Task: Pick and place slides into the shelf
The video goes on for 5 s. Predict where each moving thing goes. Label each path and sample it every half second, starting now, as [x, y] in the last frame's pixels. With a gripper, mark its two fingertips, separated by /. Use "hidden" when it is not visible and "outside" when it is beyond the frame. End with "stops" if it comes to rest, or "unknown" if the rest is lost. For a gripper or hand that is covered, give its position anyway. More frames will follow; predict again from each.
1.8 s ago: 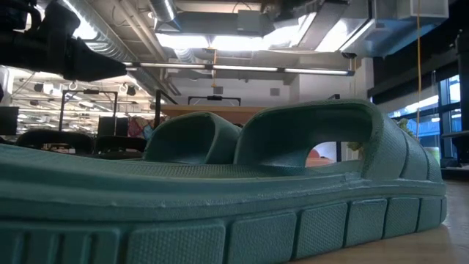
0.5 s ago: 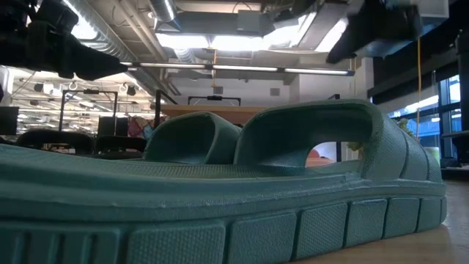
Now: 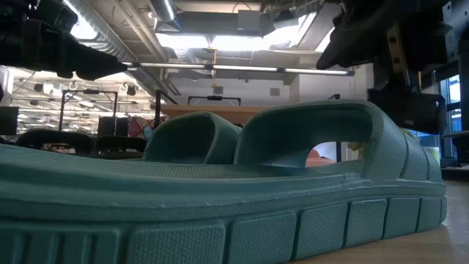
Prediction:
teal slide: [224, 192] [224, 192] [221, 189] [221, 191] [220, 193] [220, 194] [219, 195] [212, 171] [194, 66] [228, 9] [249, 26]
robot's right gripper: [323, 68]/[345, 127] [327, 86]/[350, 152] [320, 112]/[345, 183] [317, 101]/[341, 178] [317, 99]/[335, 175] [320, 108]/[336, 180] [321, 122]/[332, 161] [317, 113]/[318, 115] [288, 5]/[288, 5] outside outside

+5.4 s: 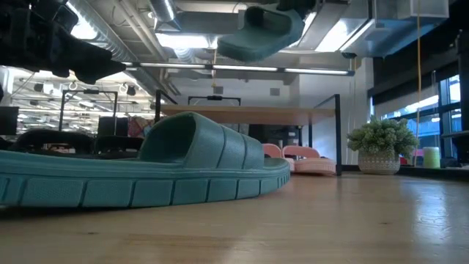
teal slide: [261, 35] [273, 49] [277, 76] [273, 93] [274, 97] stops
robot's right gripper: [279, 10]/[279, 10] [287, 27]/[287, 27] [290, 56]/[290, 56] [285, 79]/[285, 79] [286, 86]/[286, 88] [287, 93]/[287, 97] [290, 99]/[290, 105] [290, 99]/[290, 106] [290, 97]/[290, 107] [285, 85]/[285, 95] [253, 66]/[251, 77]

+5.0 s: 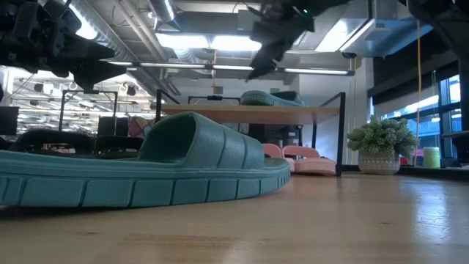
teal slide: [273, 99] [273, 99] [273, 99] [280, 98] [286, 98] [286, 98] [287, 98] [292, 98] [296, 97] [300, 96] [303, 95]
wooden shelf with black frame: [251, 123] [251, 123] [251, 123] [259, 122] [265, 122] [265, 122] [265, 122] [266, 122] [268, 122] [272, 121] [275, 121]
robot's right gripper: [253, 66]/[251, 77] [230, 81]/[235, 85] [234, 101]/[239, 104] [247, 105]/[251, 109] [257, 94]/[260, 99] [254, 93]/[257, 98] [257, 94]/[258, 98] [268, 96]/[269, 101] [280, 95]/[280, 101] [286, 88]/[285, 95] [277, 87]/[275, 93]

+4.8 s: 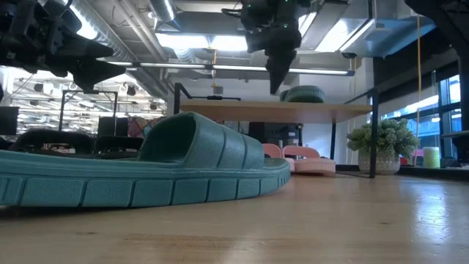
robot's left gripper: [125, 70]/[114, 55] [125, 70]/[114, 55] [125, 70]/[114, 55] [125, 70]/[114, 55] [125, 70]/[114, 55] [125, 70]/[114, 55] [125, 69]/[114, 53] [112, 59]/[85, 38] [104, 53]/[68, 29] [95, 47]/[53, 20] [93, 47]/[49, 20]
robot's right gripper: [275, 87]/[273, 93] [277, 87]/[276, 93] [282, 97]/[279, 103] [292, 97]/[288, 105] [279, 52]/[274, 63] [270, 37]/[264, 51] [273, 62]/[262, 77] [307, 60]/[286, 89] outside/[295, 46] outside/[293, 41] outside/[290, 36]

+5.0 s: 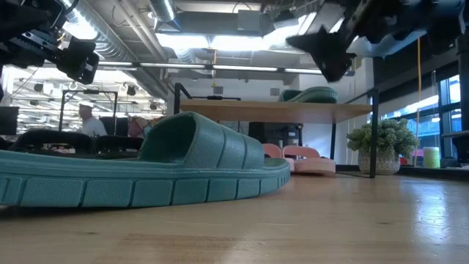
teal slide: [144, 171] [144, 171] [144, 171] [144, 171] [145, 171] [146, 170] [147, 169] [147, 159] [163, 129] [203, 90] [244, 50]
robot's left gripper: [93, 47]/[49, 20] [96, 50]/[55, 22] [104, 41]/[62, 20] [127, 22]/[91, 9] [159, 56]/[129, 64] [197, 101]/[165, 132] [213, 110]/[197, 141] [217, 122]/[210, 139] [219, 121]/[219, 122] [226, 21]/[226, 21] [236, 56]/[236, 56]
robot's right gripper: outside/[290, 36] [297, 5]/[283, 56] [294, 14]/[280, 60] [292, 8]/[276, 52] outside/[304, 19] [318, 4]/[306, 31] [322, 9]/[309, 37] [324, 16]/[311, 42] [325, 20]/[313, 45] [320, 28]/[314, 53] [323, 24]/[325, 38]

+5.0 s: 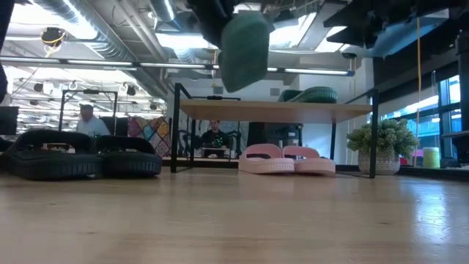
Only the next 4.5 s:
teal slide: [244, 50] [255, 64] [263, 78] [263, 90] stops
robot's left gripper: [236, 56]/[236, 56] [248, 61]/[248, 61] [251, 78]/[251, 78] [247, 90]/[248, 90] [248, 91]/[249, 92] [248, 90]/[253, 94] [248, 88]/[255, 95] [248, 54]/[256, 55] [204, 62]/[209, 66] [157, 85]/[161, 92]
robot's right gripper: [323, 24]/[325, 38] [331, 60]/[334, 71] [335, 67]/[337, 77] [337, 71]/[339, 80] [339, 73]/[341, 81] [340, 74]/[341, 82] [340, 74]/[341, 82] [344, 79]/[345, 87] stops

